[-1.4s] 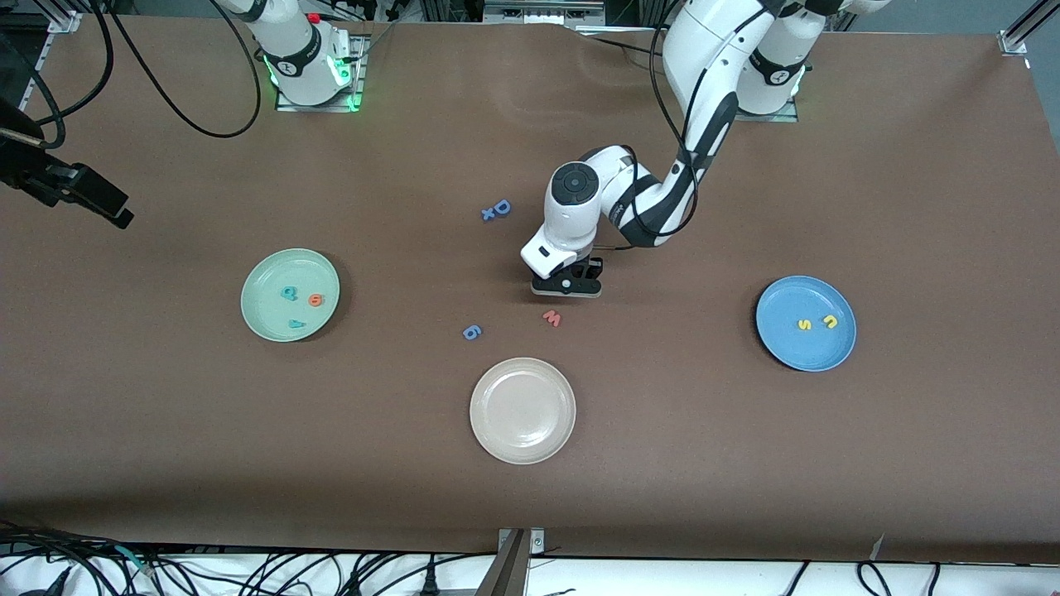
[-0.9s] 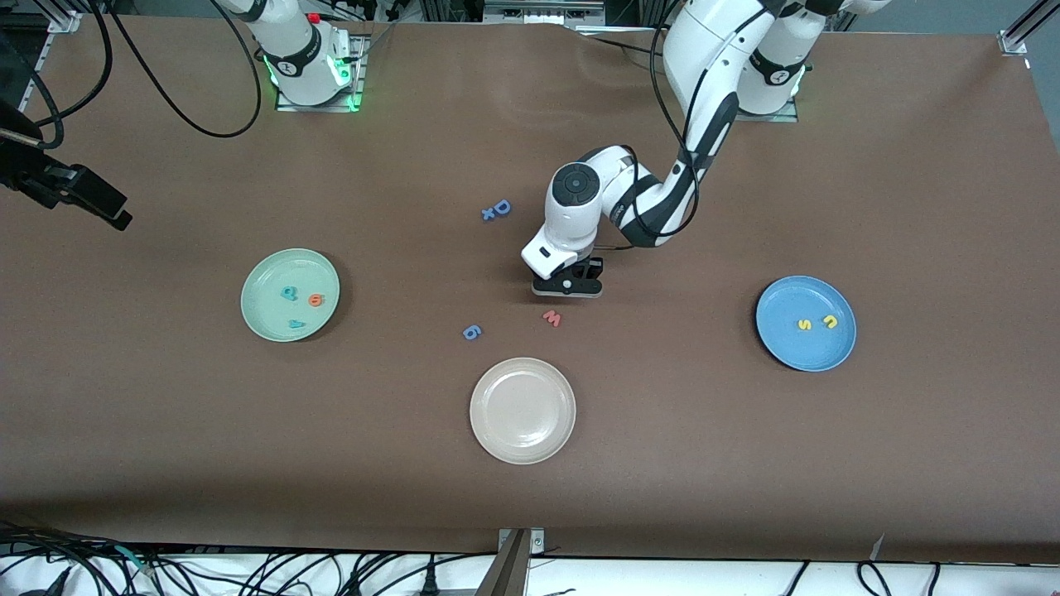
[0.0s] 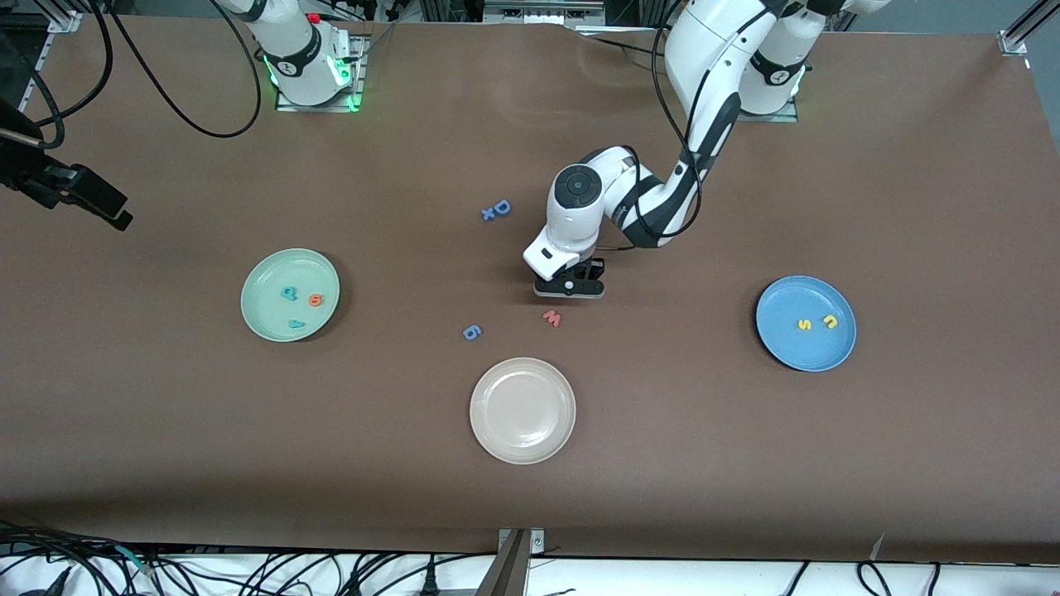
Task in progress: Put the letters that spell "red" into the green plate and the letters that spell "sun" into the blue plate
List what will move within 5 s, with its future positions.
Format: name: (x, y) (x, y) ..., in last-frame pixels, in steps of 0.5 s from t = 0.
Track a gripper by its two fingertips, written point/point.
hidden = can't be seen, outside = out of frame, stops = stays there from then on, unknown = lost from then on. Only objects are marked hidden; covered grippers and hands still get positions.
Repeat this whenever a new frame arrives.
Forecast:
robot's left gripper: (552, 282)/(575, 283) (554, 282)/(576, 283) (559, 280)/(572, 281) (559, 280)/(572, 281) (585, 283)/(599, 283) (660, 288)/(674, 291) (771, 298)/(785, 303) (829, 313)/(844, 317) (822, 327)/(837, 330) (810, 333)/(848, 339) (814, 309)/(867, 304)

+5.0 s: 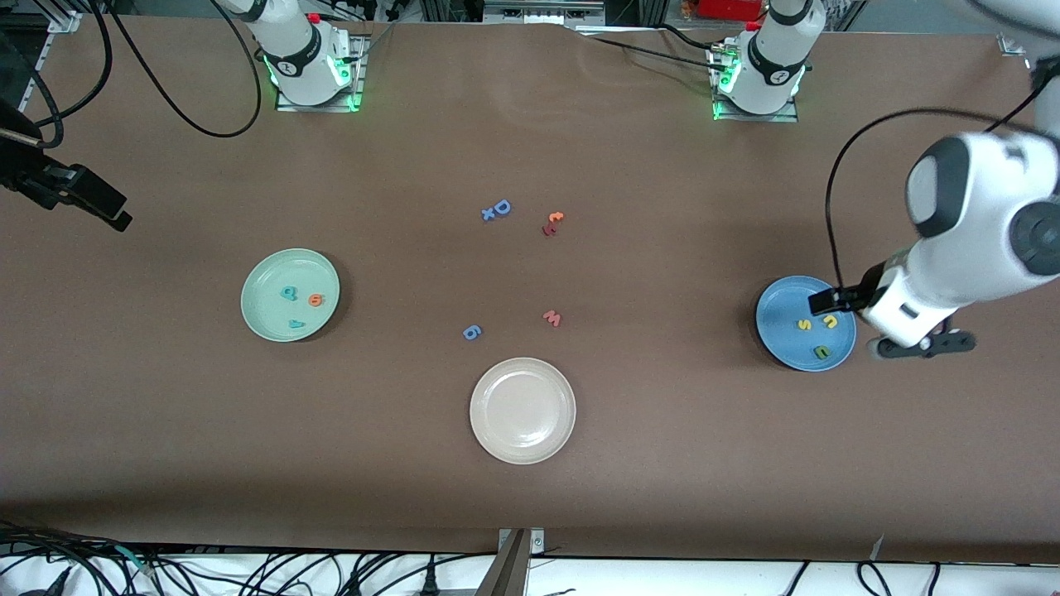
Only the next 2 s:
robot's left gripper: (815, 307)/(869, 302) (897, 247)/(956, 237) (922, 210)/(989, 202) (938, 203)/(1007, 195) (943, 210)/(1016, 207)

